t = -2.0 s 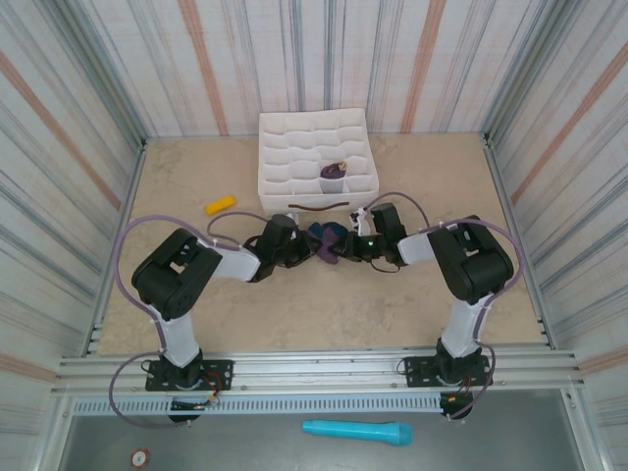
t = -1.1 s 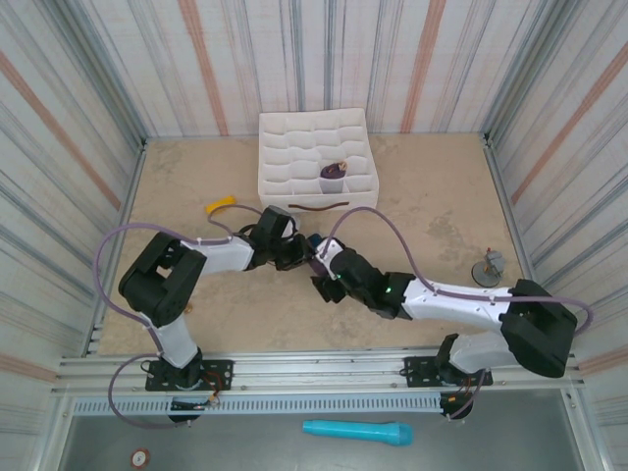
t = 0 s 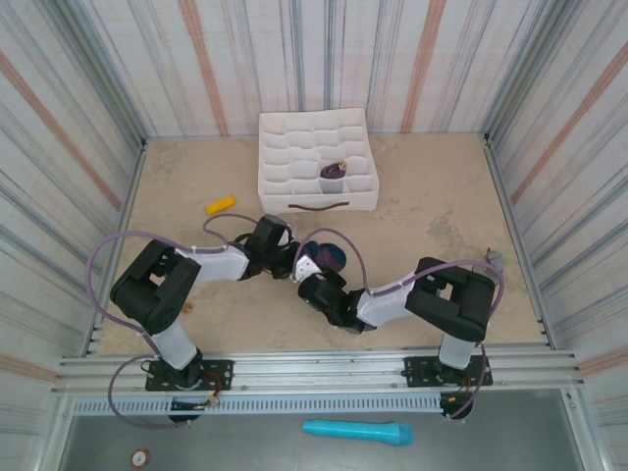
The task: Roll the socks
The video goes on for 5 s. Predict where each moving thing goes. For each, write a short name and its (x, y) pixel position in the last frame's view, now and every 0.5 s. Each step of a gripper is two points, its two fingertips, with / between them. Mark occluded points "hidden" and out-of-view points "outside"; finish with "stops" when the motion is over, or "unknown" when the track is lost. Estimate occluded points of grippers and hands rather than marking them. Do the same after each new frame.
purple and teal socks: (323, 259) (326, 252) (328, 246) (329, 243) (331, 244) (333, 246) (330, 250) (319, 259) hidden (312, 263) (316, 258)
robot's left gripper: (310, 267)/(313, 265) (304, 266)/(316, 259) (306, 272)/(317, 266) (310, 264)/(321, 257) (311, 250)/(323, 243) (323, 244)/(329, 240) (323, 249)/(325, 247) (307, 265)/(310, 263) (304, 271)/(306, 270) (298, 274)/(309, 267) (296, 274)/(311, 268)
robot's right gripper: (313, 270)/(314, 269) (317, 263)/(319, 262) (326, 252)/(327, 252) (330, 247)/(331, 247) (332, 245)/(332, 246) (335, 245)/(336, 245) (333, 255)/(344, 256) (314, 279)/(329, 266) (306, 279)/(318, 267) (314, 272)/(317, 269) (322, 259)/(324, 258)

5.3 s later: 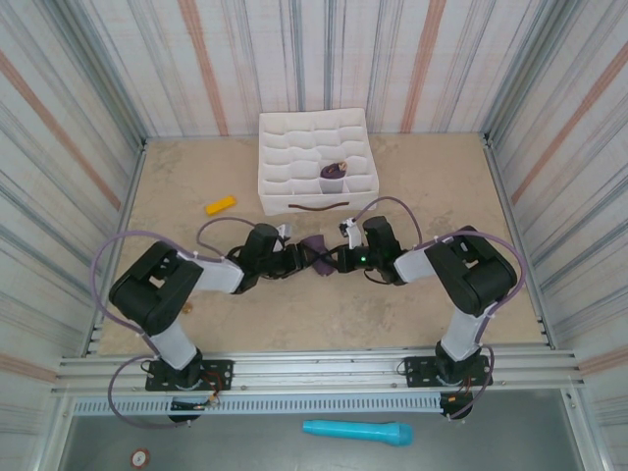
purple and teal socks: (318, 255) (323, 253) (323, 253) (323, 251) (318, 227) (314, 197) (311, 178) (305, 178) (303, 178) (305, 179) (311, 181)
white divided organizer box: (317, 161) (317, 161) (317, 161) (317, 161) (317, 161) (317, 161) (317, 161) (317, 161) (315, 162) (315, 174) (322, 188)
purple and tan sock roll: (334, 171) (334, 171) (334, 171) (334, 171) (334, 171) (334, 171) (334, 171) (333, 170) (333, 171) (335, 182) (342, 197)
robot's left gripper: (304, 263)/(319, 256) (316, 253)/(327, 247) (321, 250)/(324, 248) (318, 253)/(323, 252) (316, 224)/(320, 226) (309, 178)/(312, 181) (307, 176)/(311, 179) (301, 175)/(306, 179) (301, 175)/(305, 180) (302, 176)/(306, 180) (309, 178)/(313, 182)
robot's right gripper: (322, 259)/(324, 258) (325, 257)/(326, 257) (326, 256)/(328, 256) (337, 259)/(348, 259) (346, 258)/(358, 259) (351, 258)/(364, 259) (375, 197)/(392, 204) (371, 189)/(384, 196) (375, 192)/(376, 192) (381, 203)/(381, 203) (390, 218)/(390, 218)

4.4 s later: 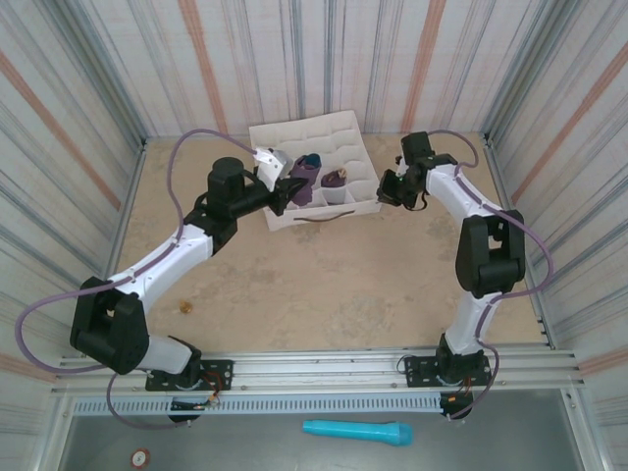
purple and teal socks: (304, 179) (310, 180) (315, 184) (316, 186) (316, 188) (316, 190) (315, 192) (315, 194) (313, 198) (312, 203) (309, 205)
white divided organizer box: (314, 171) (321, 185) (323, 189) (323, 189) (323, 189) (323, 189) (323, 189) (323, 189) (321, 191) (319, 194) (317, 195)
purple and tan sock roll: (334, 179) (341, 194) (342, 198) (342, 198) (342, 198) (342, 198) (342, 198) (342, 198) (340, 200) (337, 202) (335, 204)
robot's left gripper: (302, 175)/(306, 180) (306, 175)/(310, 180) (314, 183)/(318, 187) (312, 180)/(317, 184) (313, 186)/(317, 190) (314, 185)/(318, 189) (316, 194)/(320, 198) (312, 195)/(316, 199) (307, 195)/(317, 204) (304, 200)/(316, 210) (298, 200)/(313, 213)
robot's right gripper: (379, 199)/(380, 199) (388, 217)/(388, 217) (384, 218)/(396, 225) (386, 217)/(402, 227) (385, 218)/(400, 230) (383, 220)/(399, 232) (382, 220)/(397, 232) (381, 221)/(395, 232) (380, 221)/(395, 233) (374, 226)/(390, 236) (371, 224)/(387, 233)

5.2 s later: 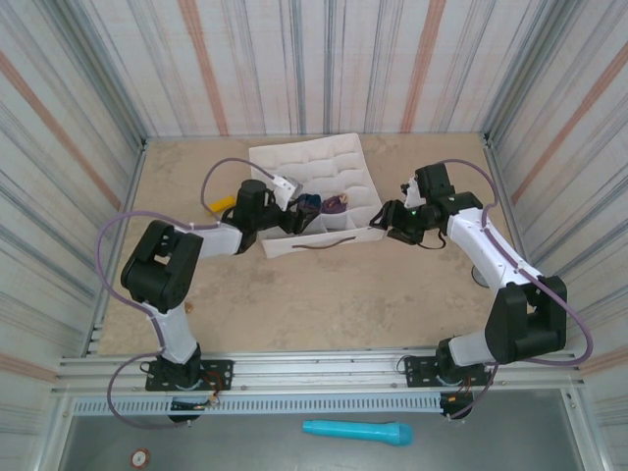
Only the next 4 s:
robot's left gripper: (301, 200)/(317, 213) (290, 188)/(309, 196) (297, 184)/(313, 189) (325, 195)/(337, 195) (320, 194)/(331, 191) (290, 173)/(309, 175) (219, 211)/(248, 214) (201, 222)/(232, 226) (199, 218)/(230, 221)
robot's right gripper: (371, 224)/(387, 233) (371, 224)/(387, 233) (371, 223)/(388, 232) (370, 227)/(387, 236) (382, 220)/(397, 230) (400, 217)/(431, 228) (435, 230)/(469, 240) (425, 217)/(457, 223) (419, 218)/(450, 221)

